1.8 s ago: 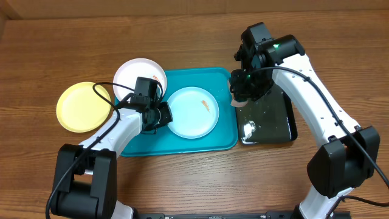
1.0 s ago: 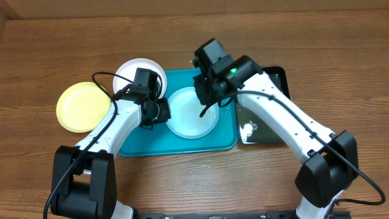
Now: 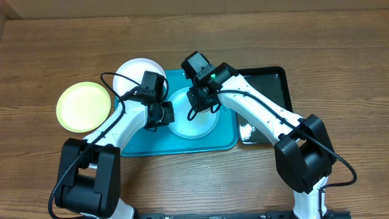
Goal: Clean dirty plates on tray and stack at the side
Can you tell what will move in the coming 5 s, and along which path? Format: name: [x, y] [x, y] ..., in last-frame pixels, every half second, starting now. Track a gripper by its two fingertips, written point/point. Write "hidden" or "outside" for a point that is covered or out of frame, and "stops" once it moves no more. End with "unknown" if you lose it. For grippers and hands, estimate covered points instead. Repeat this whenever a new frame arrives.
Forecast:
green and pink sponge: [204, 103] [203, 102] [203, 102] [204, 104] [207, 107] [208, 110] [202, 107] [196, 102] [198, 104] [191, 111] [197, 108]
robot's right gripper: [202, 102]/[202, 102] [202, 100]/[202, 99] [202, 100]/[203, 100] [206, 103]/[206, 103] [208, 105]/[208, 105] [210, 109]/[210, 109] [193, 120]/[194, 120] [206, 100]/[206, 100] [202, 107]/[202, 107] [195, 111]/[195, 111] [195, 108]/[195, 108]

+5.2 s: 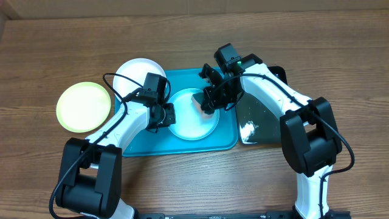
green and pink sponge: [203, 105] [205, 112] [206, 116] [209, 110] [210, 109] [198, 115] [224, 107] [260, 106] [268, 111] stops
robot's right gripper: [204, 109]/[204, 109] [198, 117]/[206, 114] [201, 114]/[207, 111] [206, 112]/[207, 112] [208, 104]/[208, 104] [195, 117]/[195, 117] [219, 96]/[219, 96] [263, 106]/[263, 106] [262, 108]/[273, 107] [280, 84]/[298, 86] [301, 77]/[329, 87]

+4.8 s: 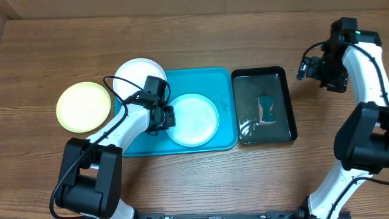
light blue plate: [192, 120] [207, 105] [222, 89] [239, 76] [259, 70] [264, 69] [256, 80] [231, 96] [167, 96] [102, 96] [87, 99]
robot's left gripper: [166, 123]/[166, 123] [163, 108]/[163, 108] [177, 72]/[178, 72] [215, 71]/[216, 71] [244, 65]/[245, 65] [248, 63]/[248, 63] [240, 80]/[240, 80] [209, 86]/[210, 86] [138, 80]/[138, 80] [75, 110]/[75, 110] [57, 121]/[57, 121]

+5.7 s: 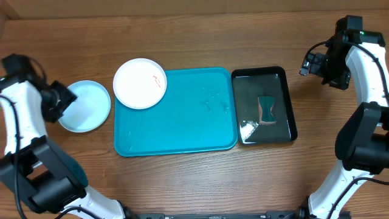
white plate: [140, 83] [140, 83] [140, 83] [140, 83] [140, 83] [140, 83] [140, 83] [140, 83] [140, 83] [145, 85] [158, 94]
robot's left gripper: [65, 113]/[76, 100] [103, 97]/[115, 89] [111, 93]/[116, 90] [114, 89]/[120, 86] [112, 88]/[119, 85] [111, 88]/[117, 86] [112, 89]/[118, 87] [113, 90]/[117, 88] [115, 91]/[117, 91] [123, 92]/[123, 92] [130, 103]/[130, 103]

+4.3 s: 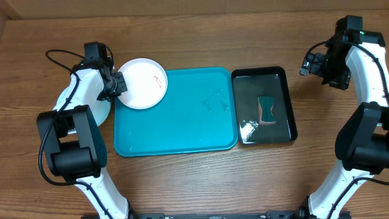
white plate: [141, 83] [151, 87] [168, 105] [175, 110] [177, 112] stops
robot's left gripper: [118, 92]/[118, 91] [126, 95]/[126, 95] [143, 110]/[143, 110] [150, 120]/[155, 118] [149, 115]/[156, 114] stops
robot's right gripper: [301, 75]/[329, 85] [301, 75]/[329, 85] [301, 75]/[329, 85] [301, 75]/[329, 85] [301, 75]/[329, 85] [302, 73]/[329, 83] [293, 72]/[318, 83] [276, 96]/[293, 102] [260, 108]/[278, 108] [261, 109]/[277, 109] [262, 114]/[275, 114]

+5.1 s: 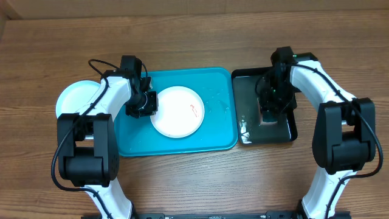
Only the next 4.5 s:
green and pink sponge: [268, 111] [268, 111] [268, 111] [268, 111] [268, 111] [268, 111] [268, 113] [268, 109] [269, 103] [270, 99]
robot's right gripper: [262, 112]/[275, 112] [262, 111]/[274, 111] [262, 111]/[272, 111] [261, 111]/[270, 111] [261, 112]/[270, 111] [262, 111]/[270, 111] [266, 113]/[266, 113] [267, 105]/[267, 105] [268, 98]/[268, 98] [268, 98]/[268, 98]

